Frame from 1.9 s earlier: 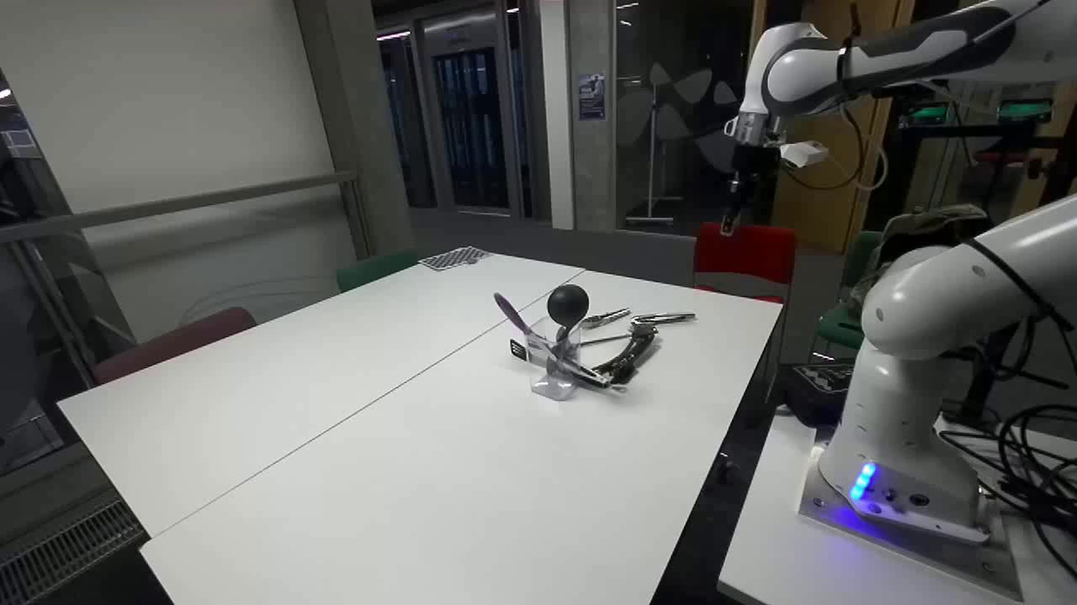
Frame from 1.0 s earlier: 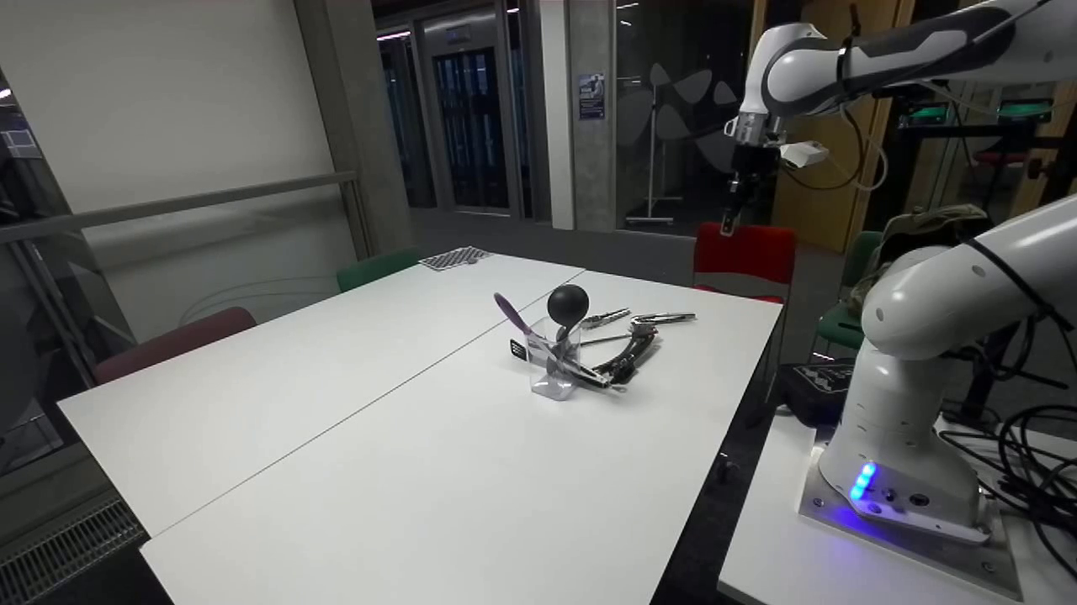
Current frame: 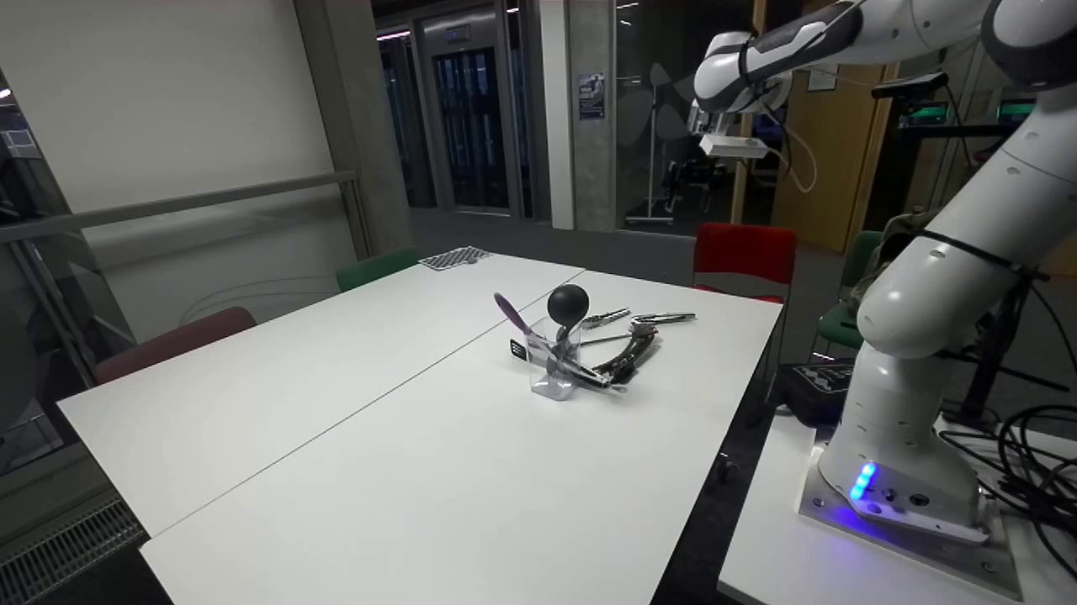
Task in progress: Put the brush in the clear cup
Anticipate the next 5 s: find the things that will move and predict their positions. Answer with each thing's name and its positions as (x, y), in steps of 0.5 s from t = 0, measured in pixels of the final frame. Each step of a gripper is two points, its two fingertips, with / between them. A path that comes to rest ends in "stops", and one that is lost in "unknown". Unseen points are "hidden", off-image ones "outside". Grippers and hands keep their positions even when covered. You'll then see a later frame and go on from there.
gripper: (702, 209)/(670, 209) (710, 219)/(680, 226) (710, 219)/(679, 226) (690, 239)/(656, 237) (683, 256)/(648, 253) (679, 268)/(645, 265) (678, 271)/(644, 268) (665, 288)/(633, 287) (653, 301)/(622, 301) (652, 317)/(622, 319) (652, 319)/(622, 322)

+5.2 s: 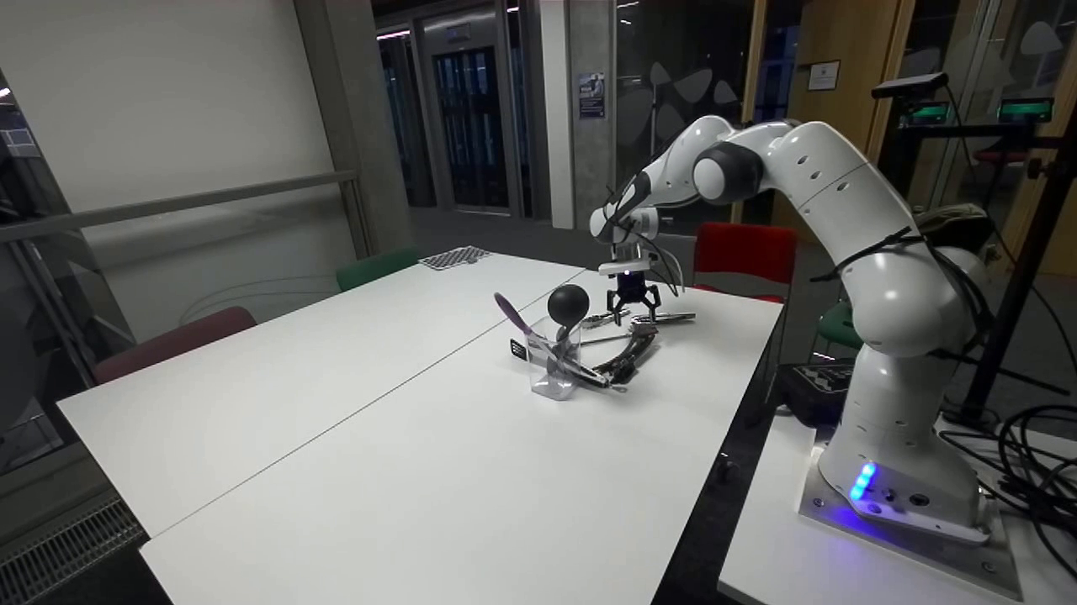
dish brush with red bristles and black handle: (626, 350) (626, 350) (621, 349) (619, 346) (618, 341) (618, 333) (636, 323) (657, 314) (669, 290) (680, 281) (688, 289)
gripper: (652, 322)/(622, 325) (648, 336)/(619, 339) (642, 340)/(622, 342) (634, 339)/(630, 339) (633, 338)/(629, 338) (633, 328)/(629, 327) (656, 314)/(652, 313) (673, 298)/(669, 298) (681, 274)/(677, 273) (691, 260)/(686, 259) (704, 267)/(698, 267)

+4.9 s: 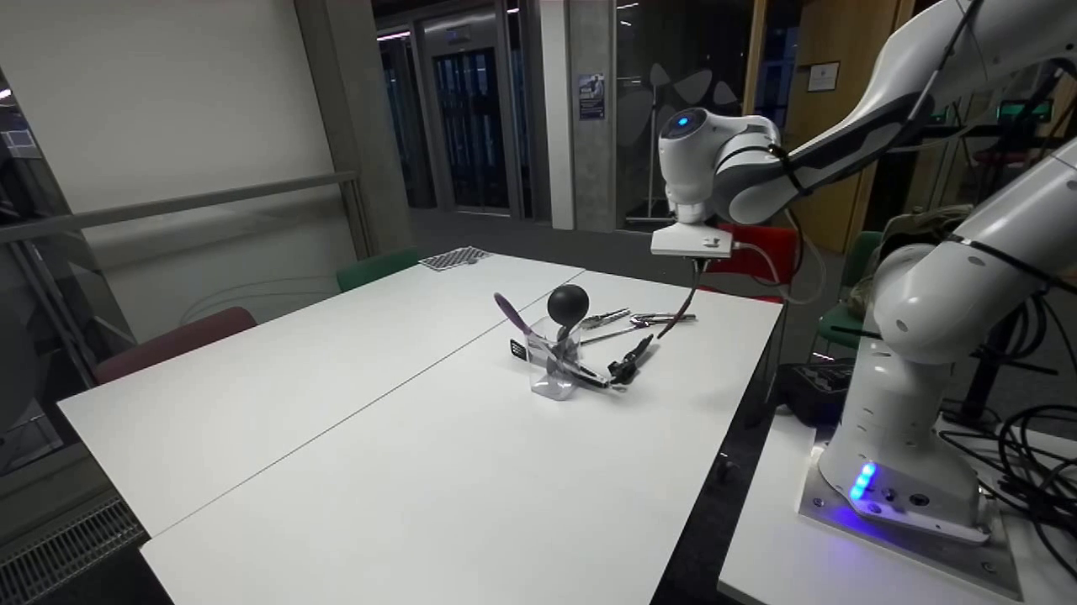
dish brush with red bristles and black handle: (688, 289) (689, 285) (702, 223) (665, 180) (627, 180) (602, 198) (586, 227) (574, 253) (569, 272) (564, 285) (560, 292)
gripper: (703, 267)/(697, 267) (705, 264)/(699, 264) (723, 190)/(717, 190) (687, 141)/(681, 141) (637, 144)/(631, 145) (610, 170)/(605, 171) (591, 193)/(586, 194) (579, 223)/(574, 224) (571, 241)/(566, 243) (564, 250)/(560, 252) (561, 260)/(557, 262)

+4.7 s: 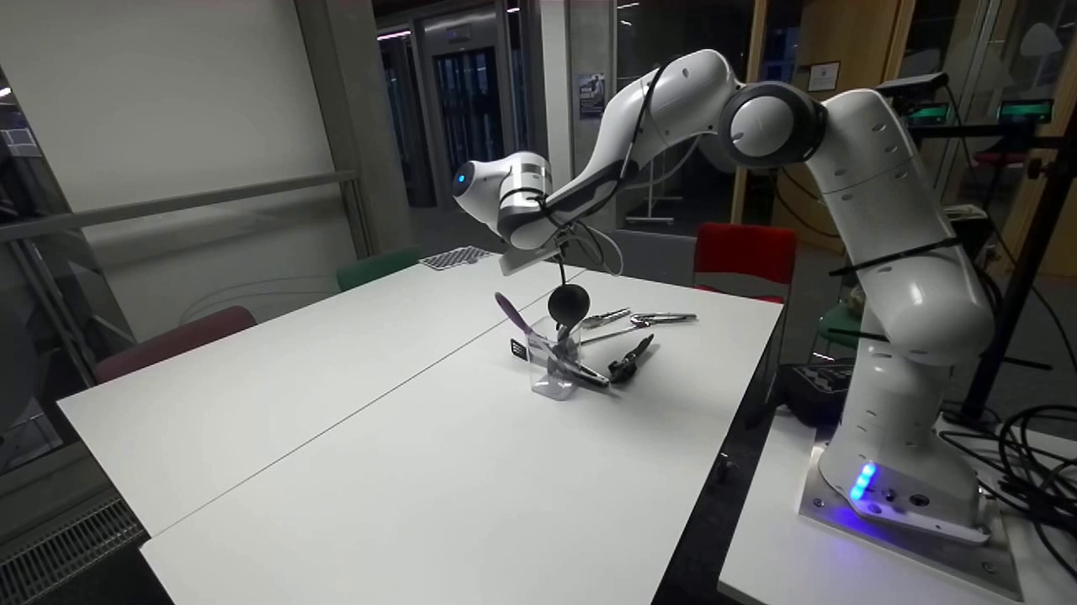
dish brush with red bristles and black handle: (562, 289) (559, 294) (557, 300) (555, 307) (552, 310) (549, 310) (548, 308) stops
gripper: (563, 255)/(559, 257) (560, 259)/(556, 261) (560, 263)/(556, 265) (558, 279)/(554, 281) (554, 282)/(550, 284) (558, 271)/(554, 272) (561, 264)/(557, 265) (556, 265)/(552, 267) (543, 260)/(540, 262) (538, 266)/(535, 268) (538, 270)/(535, 272)

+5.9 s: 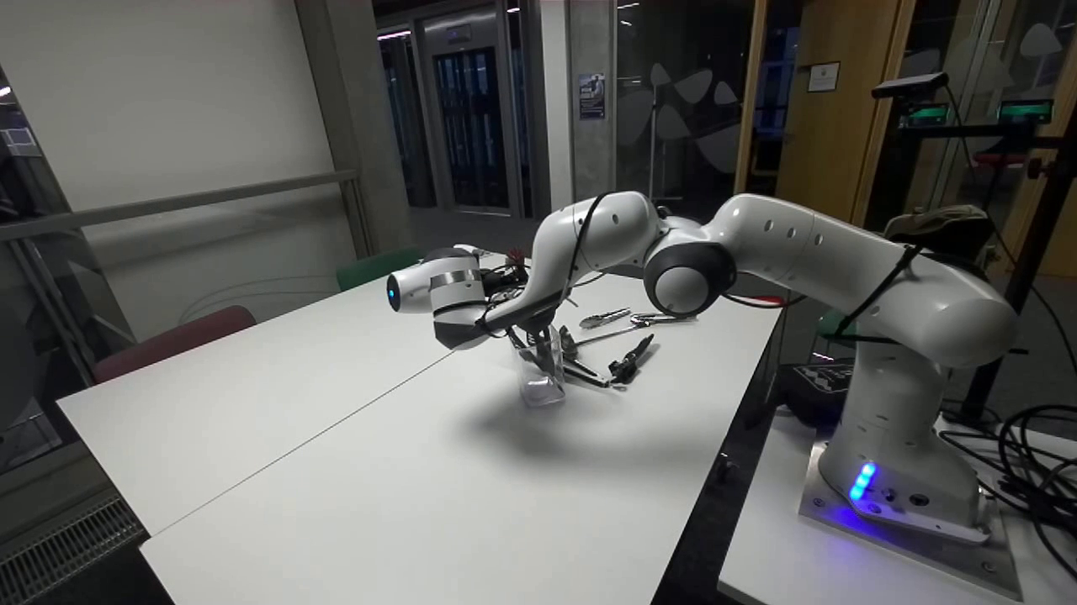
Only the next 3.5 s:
dish brush with red bristles and black handle: (538, 309) (538, 309) (534, 314) (517, 326) (518, 329) (530, 324) stops
gripper: (530, 279)/(527, 282) (536, 277)/(529, 284) (534, 273)/(516, 292) (503, 276)/(475, 298) (513, 260)/(481, 279) (526, 255)/(494, 273) (538, 254)/(500, 268) (606, 262)/(565, 276)

